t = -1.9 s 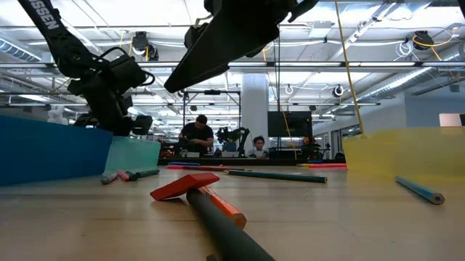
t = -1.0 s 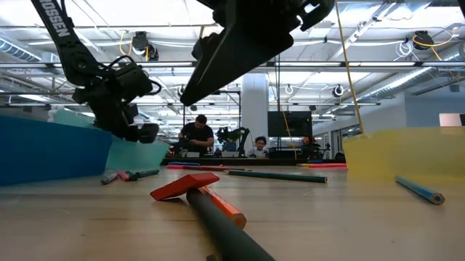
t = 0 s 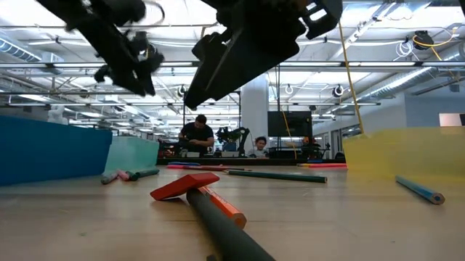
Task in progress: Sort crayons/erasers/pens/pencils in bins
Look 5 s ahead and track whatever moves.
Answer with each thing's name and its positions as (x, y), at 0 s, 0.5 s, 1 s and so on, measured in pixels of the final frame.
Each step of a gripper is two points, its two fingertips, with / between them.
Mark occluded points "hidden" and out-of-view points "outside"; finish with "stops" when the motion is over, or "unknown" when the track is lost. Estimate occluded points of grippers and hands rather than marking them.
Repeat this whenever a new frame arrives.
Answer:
red eraser: (185, 186) (185, 186) (184, 186) (184, 187) (184, 187) (201, 145) (219, 103) (233, 69) hidden hidden hidden
robot's left gripper: (146, 94)/(155, 93) (143, 60)/(142, 51) (147, 52)/(142, 41) (143, 49)/(137, 38) (141, 51)/(132, 40) (145, 76)/(139, 62) (179, 84)/(176, 59) (203, 86)/(203, 60) (216, 85)/(216, 57) (218, 80)/(218, 63) (219, 66)/(219, 64)
robot's right gripper: (210, 94)/(191, 102) (176, 141)/(164, 139) (119, 106)/(151, 109) (166, 198)/(194, 180) (190, 230)/(202, 219) (168, 161)/(174, 156) (211, 68)/(213, 65) (231, 80)/(232, 76) (225, 77)/(225, 72) (215, 67)/(216, 63) (212, 65)/(214, 59)

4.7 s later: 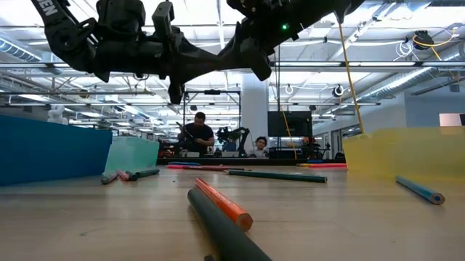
robot's left gripper: (219, 66)/(219, 60) (213, 72)/(213, 71) (141, 119)/(142, 119) (119, 152)/(121, 153) (115, 156)/(119, 157) (113, 146)/(123, 148) (154, 106)/(160, 105) (180, 110)/(186, 106) (200, 96)/(202, 92) (198, 91)/(198, 87) (196, 91)/(194, 87)
robot's right gripper: (214, 66)/(215, 61) (210, 65)/(214, 57) (211, 73)/(216, 65) (214, 77)/(219, 70) (214, 77)/(220, 70) (217, 82)/(222, 75) (219, 85)/(224, 78) (231, 98)/(235, 92) (235, 109)/(240, 106) (251, 148)/(256, 140) (273, 156)/(279, 151)

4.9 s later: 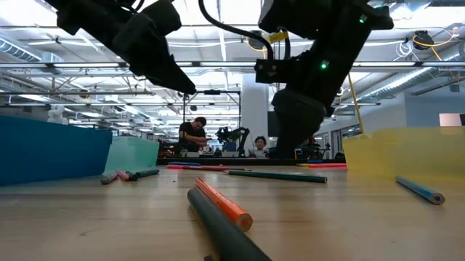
dark green pencil: (273, 175) (273, 175) (273, 175) (273, 175) (274, 175) (277, 174) (278, 166) (256, 134) (253, 129) (238, 156) (238, 171)
dark green pencil: (275, 176) (273, 176) (270, 177) (268, 177) (264, 177) (258, 178) stops
robot's left gripper: (196, 92)/(194, 88) (195, 92)/(194, 88) (195, 92)/(193, 88) (195, 92)/(194, 88) (197, 88)/(195, 83) (207, 92)/(206, 87) (216, 110)/(215, 109) (244, 123)/(244, 123) (245, 128)/(245, 128) (242, 131)/(242, 132) (233, 140)/(232, 142)
robot's right gripper: (277, 157)/(283, 151) (281, 170)/(287, 164) (270, 162)/(277, 158) (281, 178)/(288, 174) (300, 193)/(302, 189) (316, 199)/(316, 199) (286, 159)/(286, 159) (263, 134)/(263, 134) (258, 127)/(258, 127) (256, 125)/(256, 125) (249, 151)/(249, 147)

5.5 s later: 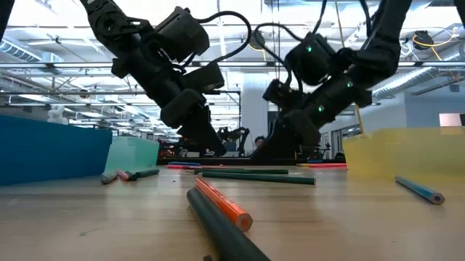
dark green pencil: (238, 171) (240, 172) (241, 171) (232, 151) (220, 126) (221, 117) (216, 108) (178, 77) (83, 56) (14, 72) (6, 108)
robot's left gripper: (225, 150)/(225, 152) (224, 127)/(225, 127) (210, 122)/(212, 120) (212, 124)/(214, 121) (215, 120)/(214, 117) (212, 123)/(211, 122) (212, 122)/(212, 122) (174, 85)/(174, 85) (55, 29)/(54, 28) outside outside
robot's right gripper: (252, 163)/(252, 161) (255, 186)/(255, 185) (258, 187)/(258, 186) (255, 154)/(254, 154) (231, 126)/(231, 126) (224, 116)/(224, 116) (223, 114)/(223, 113) (226, 61)/(228, 60) (234, 26)/(238, 32) (244, 51)/(247, 60) (241, 62)/(245, 70)

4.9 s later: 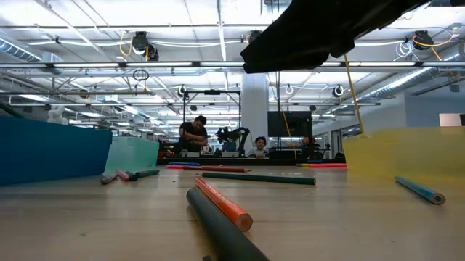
dark green pencil: (257, 178) (257, 178) (257, 178) (257, 178) (256, 178) (252, 178) (246, 178) (235, 117) (219, 99) (219, 100) (159, 69)
robot's left gripper: outside outside outside outside (42, 99)/(37, 93) (109, 35)/(82, 10) (160, 88)/(145, 83) (196, 82)/(187, 77) (221, 114)/(218, 111) (218, 111)/(218, 111) (165, 83)/(165, 83)
robot's right gripper: (241, 61)/(245, 70) (248, 79)/(250, 85) (218, 120)/(225, 116) (231, 142)/(241, 136) (251, 184)/(260, 179) (285, 210)/(286, 209) (258, 183)/(258, 182) (244, 118)/(244, 117) (230, 99)/(230, 98) (231, 98)/(231, 97) (225, 63)/(225, 53)

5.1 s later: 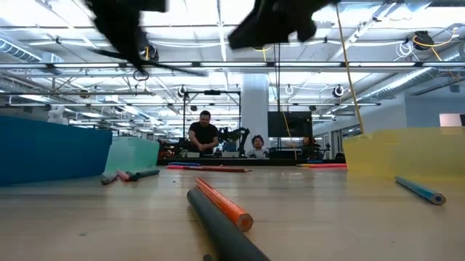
dark green pencil: (147, 62) (32, 83) hidden hidden hidden hidden hidden hidden hidden hidden hidden
blue pencil: (419, 190) (419, 190) (419, 190) (419, 190) (420, 190) (421, 190) (423, 191) (428, 194) (332, 184) (300, 155) (268, 127)
robot's left gripper: (141, 75)/(141, 75) outside outside outside (38, 64)/(36, 51) (101, 54)/(100, 40) (107, 56)/(107, 43) (110, 51)/(111, 38) (120, 54)/(122, 46) (138, 78)/(141, 51) (180, 101)/(192, 66)
robot's right gripper: (228, 47)/(229, 39) (257, 47)/(249, 43) (274, 48)/(258, 50) (293, 73)/(264, 76) (371, 98)/(311, 104) outside/(384, 163) (461, 202)/(408, 191) (414, 202)/(410, 201) (321, 181)/(318, 180) (246, 102)/(245, 101) (238, 106)/(238, 105)

